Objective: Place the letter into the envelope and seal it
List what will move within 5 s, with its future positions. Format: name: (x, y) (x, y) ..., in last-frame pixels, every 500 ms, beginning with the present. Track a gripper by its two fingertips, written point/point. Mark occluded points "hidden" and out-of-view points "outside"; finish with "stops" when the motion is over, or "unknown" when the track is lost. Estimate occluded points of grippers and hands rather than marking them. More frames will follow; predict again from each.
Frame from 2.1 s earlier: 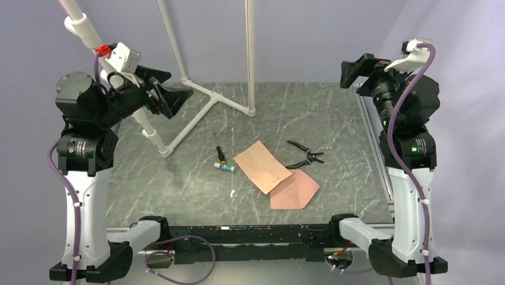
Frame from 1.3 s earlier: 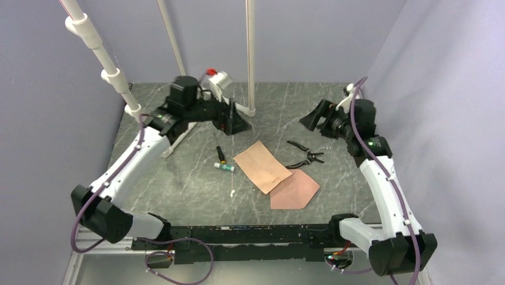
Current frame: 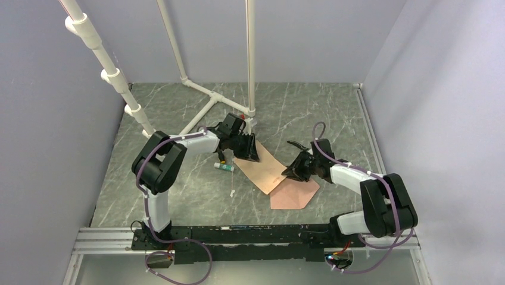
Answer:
tan paper letter: (262, 167) (269, 146) (261, 141) (258, 149) (256, 147) (255, 140) (256, 133) (253, 130) (254, 128) (258, 124) (262, 124)
robot's left gripper: (255, 160)/(259, 160) (254, 122)/(268, 127) (247, 100)/(257, 118) (251, 127)/(253, 142) (254, 136)/(255, 138) (257, 119)/(258, 119) (260, 106)/(260, 107) (259, 107)/(259, 107) (261, 111)/(261, 111) (252, 98)/(256, 119) (238, 88)/(249, 112)
robot's right gripper: (283, 173)/(285, 175) (284, 148)/(284, 148) (280, 138)/(280, 138) (281, 146)/(281, 146) (281, 143)/(281, 142) (278, 135)/(284, 122) (280, 115)/(289, 104) (273, 126)/(277, 116) (269, 127)/(270, 122) (273, 118)/(273, 117) (276, 120)/(276, 120)

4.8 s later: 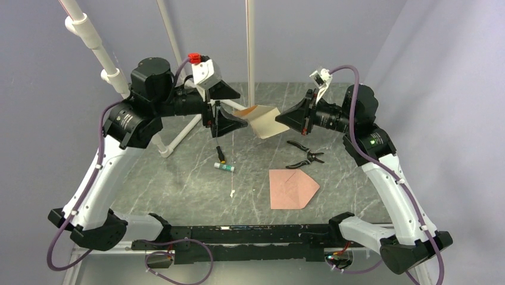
tan paper letter: (263, 120) (261, 131) (259, 137) (261, 134) (255, 121) (244, 122) (243, 125) (243, 125) (242, 125) (240, 127) (239, 135)
pink envelope: (292, 189) (292, 189) (292, 189) (292, 189) (292, 189) (292, 189) (290, 189) (284, 187) (272, 179) (265, 168) (260, 161)
robot's left gripper: (240, 95)/(248, 122) (237, 85)/(253, 101) (255, 115)/(255, 134) (261, 123)/(260, 133) (257, 124)/(257, 124) (238, 127)/(239, 127) (242, 128)/(242, 128) (242, 128)/(242, 128) (239, 126)/(240, 126) (238, 126)/(238, 126) (236, 138)/(236, 138)
robot's right gripper: (276, 117)/(276, 117) (277, 125)/(277, 125) (271, 127)/(271, 126) (272, 127)/(272, 127) (273, 121)/(281, 109) (302, 169)/(321, 177) (305, 179)/(323, 190) (291, 180)/(300, 190) (275, 171)/(281, 177) (264, 152)/(275, 159) (285, 161)/(291, 163)

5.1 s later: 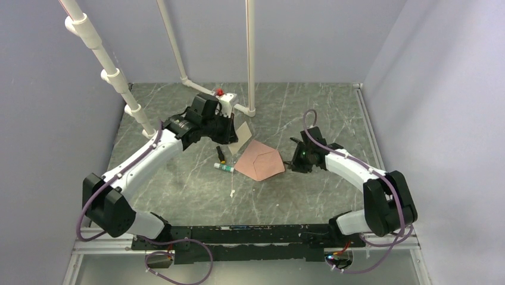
tan paper letter: (239, 138) (241, 140) (244, 141) (243, 136) (247, 127) (255, 117) (258, 127) (270, 159) (276, 165) (274, 167) (272, 165)
black pliers: (304, 154) (307, 149) (311, 145) hidden hidden hidden hidden (311, 145) stops
robot's left gripper: (237, 139)/(237, 139) (243, 148)/(243, 148) (242, 143)/(242, 143) (236, 145)/(236, 145) (249, 124)/(249, 124) (253, 118)/(253, 118) (239, 126)/(249, 120) (228, 154)/(242, 150) (235, 163)/(245, 159) (240, 169)/(246, 166) (241, 170)/(246, 168)
robot's right gripper: (289, 167)/(293, 169) (298, 161)/(300, 163) (298, 147)/(303, 149) (264, 149)/(277, 155) (259, 128)/(266, 137) (259, 121)/(260, 125) (261, 124)/(261, 124) (273, 164)/(274, 164) (281, 166)/(281, 166) (279, 169)/(280, 169) (277, 166)/(277, 166)

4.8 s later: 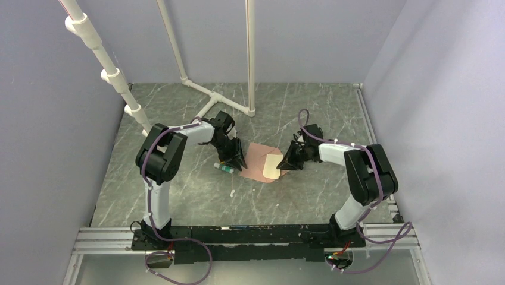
tan paper letter: (273, 166) (269, 161) (265, 161) (262, 160) (261, 160) (261, 160) (261, 160) hidden hidden (261, 160) (261, 160)
green and white glue stick: (224, 168) (224, 168) (224, 168) (224, 168) (224, 168) (224, 168) (224, 168) hidden hidden (225, 137) (232, 122)
small translucent glue cap: (216, 165) (216, 165) (216, 165) (216, 165) (216, 165) (216, 165) (216, 165) hidden hidden (221, 129) (229, 114)
robot's left gripper: (241, 170)/(246, 168) (241, 170)/(246, 168) (242, 170)/(246, 168) (243, 170)/(248, 168) (242, 170)/(250, 166) (228, 152)/(244, 149) (192, 163)/(213, 156) (174, 163)/(193, 152) (171, 164)/(190, 152) (174, 157)/(193, 144) (215, 129)/(231, 125)
robot's right gripper: (278, 168)/(278, 168) (273, 163)/(274, 163) (265, 162)/(265, 162) (260, 160)/(261, 160) (264, 156)/(272, 160) (269, 148)/(280, 152) (228, 163)/(241, 157) (219, 169)/(229, 162) (219, 174)/(224, 169) (218, 167)/(219, 165) (237, 106)/(239, 106)

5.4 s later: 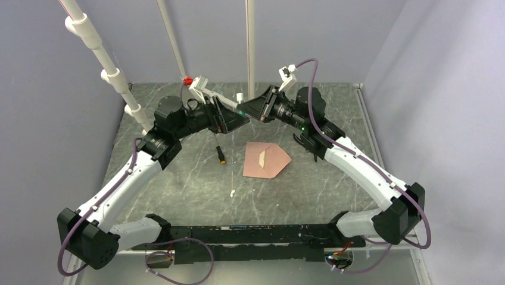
green and white glue stick: (241, 105) (242, 106) (245, 112) (240, 122) (240, 126) (239, 130) (240, 134) (240, 135) (238, 141) (236, 148) (238, 140)
small translucent glue cap: (239, 96) (242, 97) (247, 106) (245, 116) (245, 120) (246, 124) (246, 127) (246, 128) hidden (277, 108) (286, 126)
robot's left gripper: (238, 117)/(248, 118) (247, 116)/(249, 116) (244, 119)/(246, 120) (239, 130)/(240, 132) (239, 125)/(244, 134) (245, 132)/(245, 133) (244, 135)/(245, 137) (244, 135)/(245, 137) (246, 138)/(246, 140) (239, 153)/(240, 155) (241, 142)/(242, 144)
robot's right gripper: (238, 106)/(240, 106) (240, 106)/(241, 106) (243, 101)/(253, 104) (242, 114)/(245, 115) (241, 118)/(244, 118) (243, 121)/(245, 122) (242, 125)/(246, 126) (244, 128)/(246, 128) (250, 129)/(252, 130) (278, 104)/(279, 105) (292, 130)/(295, 131)

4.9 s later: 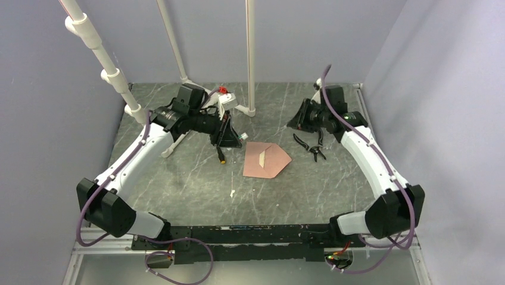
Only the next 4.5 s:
green and white glue stick: (238, 142) (240, 132) (242, 129) (242, 124) (242, 114) (242, 104) (243, 101) (244, 102) (245, 104) (246, 107)
small translucent glue cap: (286, 126) hidden hidden hidden hidden (302, 158) stops
robot's left gripper: (241, 143)/(242, 145) (244, 133)/(245, 135) (245, 131)/(246, 132) (245, 130)/(247, 132) (249, 125)/(250, 127) (250, 104)/(251, 105) (246, 96)/(247, 96) (244, 95)/(246, 95) (248, 104)/(250, 105) (248, 107)/(252, 109)
robot's right gripper: (289, 125)/(292, 126) (304, 164)/(308, 165) (303, 161)/(307, 162) (300, 159)/(308, 160) (299, 132)/(314, 137) (253, 120)/(262, 116) (239, 109)/(248, 107) (235, 106)/(238, 106) (243, 116)/(245, 114) (245, 118)/(247, 117)

